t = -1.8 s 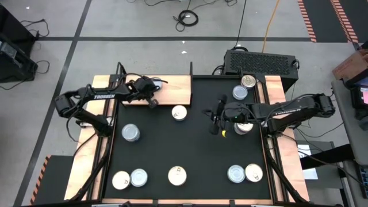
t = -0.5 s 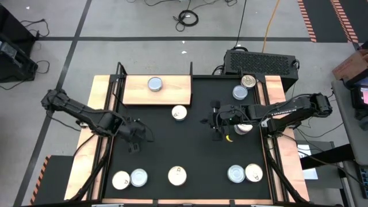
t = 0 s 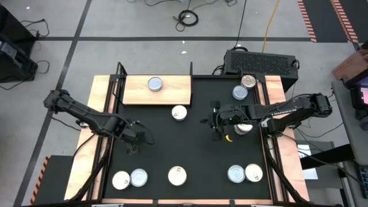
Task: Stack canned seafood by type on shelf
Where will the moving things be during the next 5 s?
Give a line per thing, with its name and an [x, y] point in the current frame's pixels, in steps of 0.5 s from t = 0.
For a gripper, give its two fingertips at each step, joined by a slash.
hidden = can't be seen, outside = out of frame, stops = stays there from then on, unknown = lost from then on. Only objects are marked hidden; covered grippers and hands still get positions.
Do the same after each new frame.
silver can: hidden hidden hidden [143, 114] [143, 114] [143, 114] [146, 115] [150, 118] [153, 120] stops
left gripper: [125, 128]/[140, 134] [124, 129]/[138, 136] [130, 121]/[144, 127] [136, 112]/[149, 118] [136, 111]/[149, 117] [136, 112]/[150, 117] [139, 112]/[152, 119] [144, 114]/[155, 123] [147, 115]/[157, 125] stops
right gripper: [200, 122]/[200, 120] [200, 121]/[200, 120] [200, 121]/[200, 120] [200, 121]/[200, 120] [201, 122]/[201, 120] [196, 120]/[196, 118] [192, 118]/[192, 117] stops

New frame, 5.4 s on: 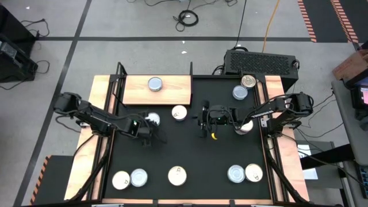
silver can: [152, 120] [154, 120] [155, 119] [157, 113] [155, 106] [154, 99] [154, 97] stops
left gripper: [147, 114]/[155, 126] [148, 115]/[156, 127] [149, 115]/[158, 126] [151, 109]/[159, 120] [150, 101]/[158, 113] [148, 94]/[158, 105] [148, 91]/[157, 103] stops

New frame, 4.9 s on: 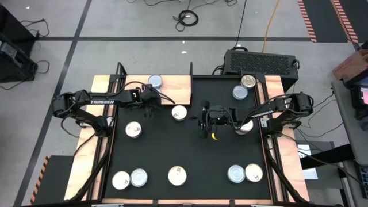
gold pull-tab can: [133, 130] [133, 130] [133, 130] [133, 130] [133, 130] [134, 129] [134, 127] [135, 126] [135, 125] [138, 120] [140, 115]
left gripper: [148, 89]/[157, 101] [147, 88]/[158, 103] [144, 90]/[155, 106] [140, 106]/[150, 121] [132, 116]/[144, 130] [127, 121]/[141, 134] [128, 121]/[140, 133] [129, 121]/[139, 132] [130, 119]/[139, 131] [132, 115]/[141, 126] [134, 111]/[143, 122]
right gripper: [189, 119]/[189, 117] [189, 119]/[189, 117] [189, 119]/[189, 117] [188, 120]/[188, 118] [187, 126]/[187, 124] [187, 130]/[187, 128] stops

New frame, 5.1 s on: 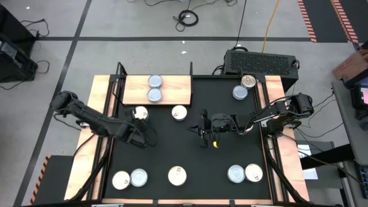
gold pull-tab can: [140, 114] [138, 103] [136, 93] [136, 85] hidden hidden hidden hidden hidden [139, 82] [139, 82]
left gripper: [134, 110]/[144, 121] [132, 98]/[142, 109] [131, 88]/[140, 99] [131, 80]/[141, 91] [131, 75]/[142, 85] [132, 74]/[143, 84] [132, 76]/[144, 85] [132, 77]/[146, 87] [131, 82]/[145, 92] [130, 111]/[144, 120] [124, 142]/[138, 147]

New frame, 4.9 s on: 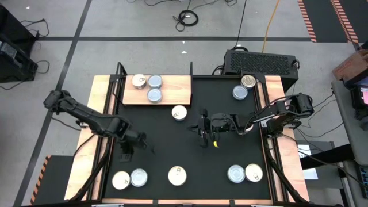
gold pull-tab can: [121, 180] [121, 180] [121, 180] [121, 180] [122, 180] [128, 174] [141, 161] [151, 142] [150, 122] [141, 113] [138, 105]
left gripper: [125, 137]/[140, 143] [117, 160]/[132, 161] [114, 172]/[131, 171] [113, 177]/[130, 176] [114, 178]/[130, 176] [120, 173]/[136, 169] [133, 160]/[147, 155] [143, 143]/[155, 135] [143, 124]/[150, 114] [136, 119]/[139, 106] [135, 111]/[135, 99]

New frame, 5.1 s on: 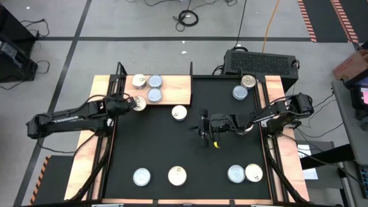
gold pull-tab can: [138, 103] [136, 97] [136, 95] [138, 96] stops
left gripper: [135, 110]/[135, 97] [133, 104]/[132, 91] [134, 102]/[132, 89] [136, 103]/[133, 90] [140, 105]/[130, 90] [144, 112]/[132, 97] [145, 110]/[134, 98] [145, 108]/[133, 97] [149, 131]/[146, 120] [154, 154]/[160, 143] [160, 176]/[173, 166]

